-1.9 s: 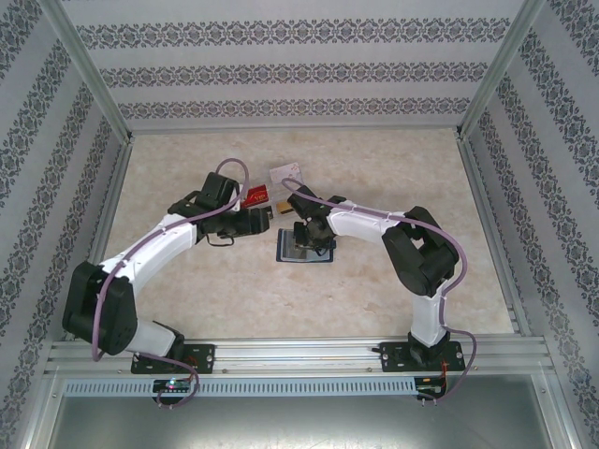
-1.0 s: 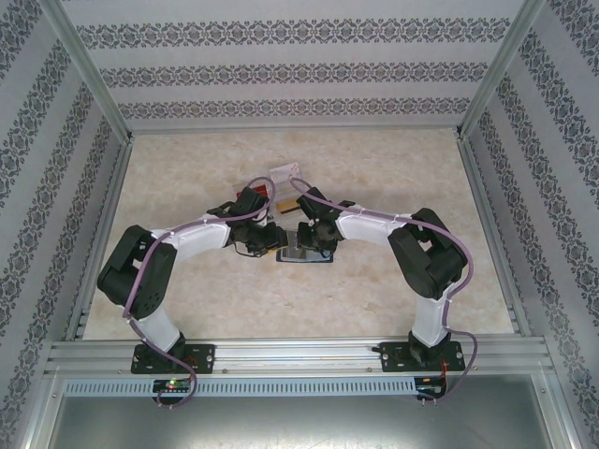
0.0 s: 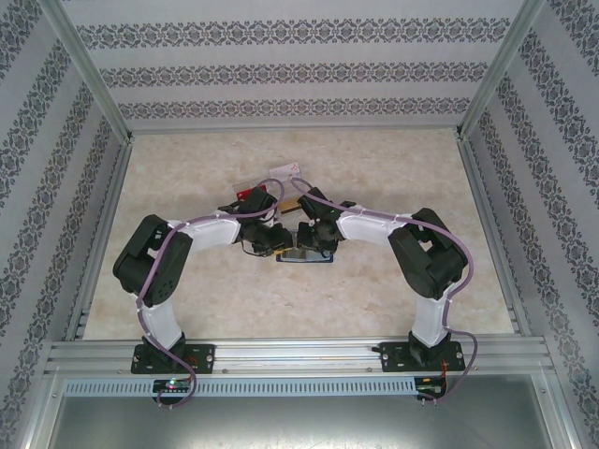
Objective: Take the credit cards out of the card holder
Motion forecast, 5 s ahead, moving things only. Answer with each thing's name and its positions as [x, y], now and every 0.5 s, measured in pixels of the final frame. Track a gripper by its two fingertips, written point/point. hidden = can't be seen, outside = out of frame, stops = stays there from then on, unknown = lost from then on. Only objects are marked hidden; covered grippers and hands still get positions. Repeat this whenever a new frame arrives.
black credit card: [296, 245] [298, 245] [299, 244] [308, 243] [316, 244] stops
robot's left gripper: [288, 249]/[294, 247] [289, 249]/[294, 248] [297, 246]/[303, 243] [309, 244]/[319, 239] [310, 244]/[320, 240] [304, 242]/[311, 238] [305, 246]/[311, 243] stops
robot's right gripper: [300, 247]/[305, 247] [300, 246]/[305, 247] [305, 237]/[315, 239] [317, 225]/[327, 228] [320, 226]/[330, 230] [318, 239]/[324, 241] [316, 244]/[323, 246] stops

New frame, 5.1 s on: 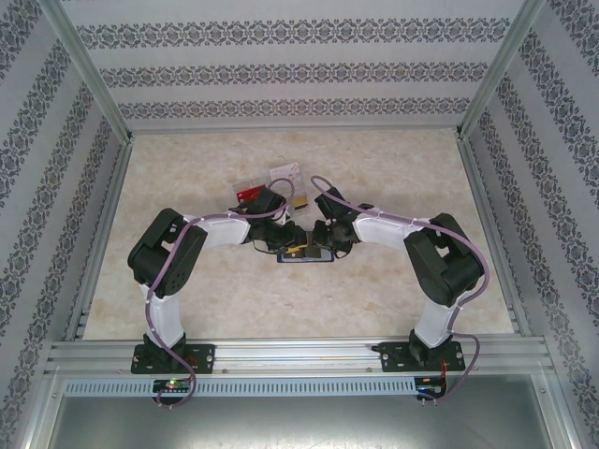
black credit card: [313, 244] [312, 244] [311, 244] [306, 245] [284, 228] [273, 199] [266, 200] [259, 209] [257, 213] stops
robot's left gripper: [303, 247]/[309, 244] [306, 247]/[308, 245] [305, 246]/[307, 245] [302, 246]/[302, 246] [280, 230]/[281, 230] [268, 202]/[268, 202] [263, 204]/[263, 204] [256, 210]/[256, 210] [256, 208]/[256, 208] [254, 204]/[256, 209] [253, 194]/[258, 203]
robot's right gripper: [315, 244]/[321, 245] [315, 244]/[320, 245] [314, 244]/[320, 245] [314, 244]/[319, 245] [306, 226]/[322, 230] [326, 211]/[353, 218] [331, 212]/[358, 220] [331, 212]/[358, 222] [331, 213]/[358, 224] [330, 216]/[357, 227] [323, 221]/[350, 230]

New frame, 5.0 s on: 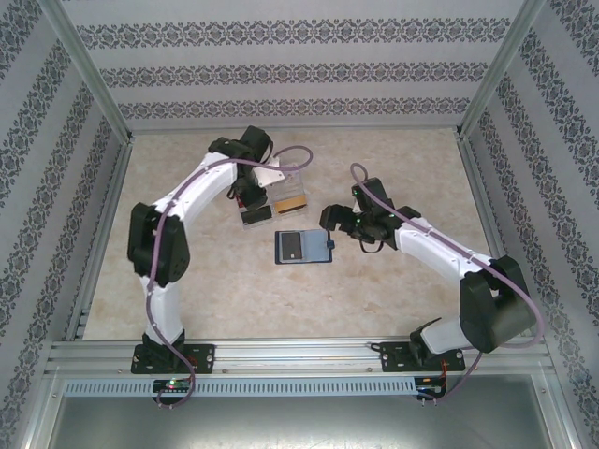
robot's left gripper: [253, 194]/[258, 203] [222, 194]/[252, 204] [214, 223]/[247, 222] [244, 229]/[273, 224] [273, 235]/[284, 231] [282, 242]/[286, 240] [284, 244]/[286, 243] [284, 244]/[285, 244] [284, 244]/[285, 244] [280, 245]/[284, 244] [287, 241]/[289, 240]
robot's right gripper: [324, 221]/[350, 230] [300, 243]/[317, 245] [296, 247]/[303, 248] [296, 243]/[301, 244] [299, 244]/[303, 245] [301, 244]/[306, 245] [301, 244]/[305, 246] [299, 244]/[304, 246] [300, 245]/[303, 247] [304, 246]/[306, 247] [302, 245]/[308, 248]

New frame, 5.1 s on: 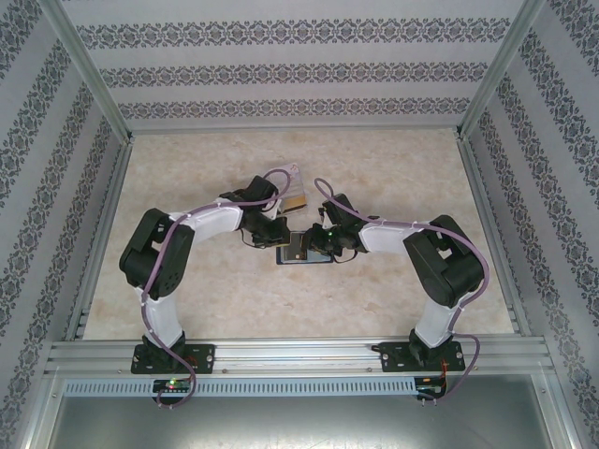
black credit card: [298, 246] [299, 246] [299, 246] [303, 245] [308, 236] [307, 225] [304, 220] [300, 215] [289, 211] [265, 207] [259, 208]
robot's left gripper: [289, 243]/[291, 242] [290, 246]/[291, 246] [289, 246]/[291, 246] [287, 246]/[292, 245] [283, 236]/[300, 231] [286, 234]/[302, 219] [295, 214]/[301, 204] [296, 208]/[298, 206] [291, 209]/[291, 209] [263, 207]/[263, 207] [262, 203]/[262, 203]
robot's right gripper: [302, 245]/[308, 248] [302, 245]/[307, 247] [301, 244]/[306, 246] [305, 243]/[305, 243] [318, 237]/[318, 237] [308, 217]/[309, 217] [307, 213]/[307, 213] [308, 212]/[308, 212] [308, 217]/[319, 226] [314, 223]/[338, 231] [313, 220]/[337, 229]

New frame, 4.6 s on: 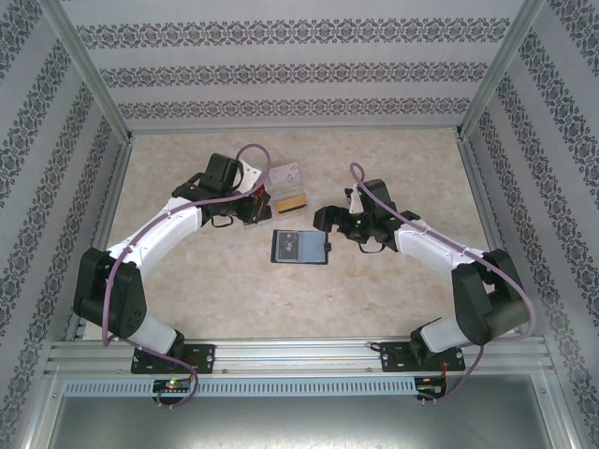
robot's left gripper: [260, 205]/[260, 205] [263, 205]/[263, 205] [262, 209]/[263, 209] [259, 208]/[259, 209] [259, 207]/[260, 208] [256, 202]/[260, 208] [229, 167]/[257, 181] [209, 192]/[242, 189] [226, 218]/[255, 207] [254, 233]/[272, 223] [274, 244]/[283, 239]
robot's right gripper: [314, 223]/[338, 230] [313, 219]/[337, 228] [314, 214]/[338, 224] [313, 212]/[337, 222] [309, 217]/[334, 226] [309, 217]/[334, 226] [291, 240]/[311, 242] [291, 244]/[308, 244] [294, 247]/[309, 246] stops

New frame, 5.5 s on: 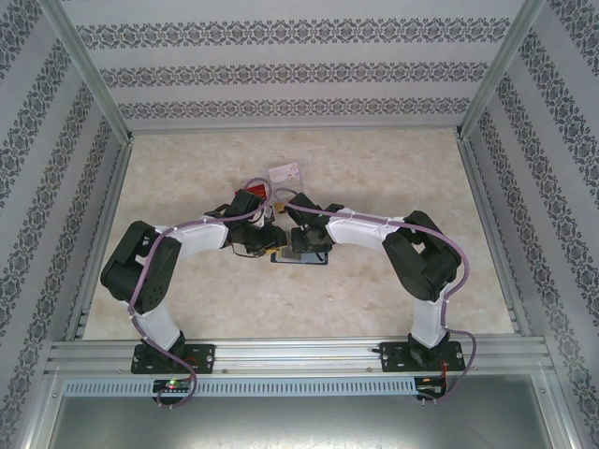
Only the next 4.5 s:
black VIP card: [291, 245] [291, 245] [298, 245] [309, 246] stops
robot's left gripper: [281, 248]/[289, 244] [284, 248]/[291, 245] [292, 246]/[299, 242] [305, 242]/[318, 236] [294, 244]/[304, 240] [298, 246]/[305, 243] stops
robot's right gripper: [298, 247]/[310, 246] [298, 247]/[309, 246] [308, 236]/[322, 236] [326, 228]/[346, 230] [316, 238]/[324, 239] [315, 245]/[322, 247] [317, 247]/[322, 249] [315, 246]/[320, 247] stops

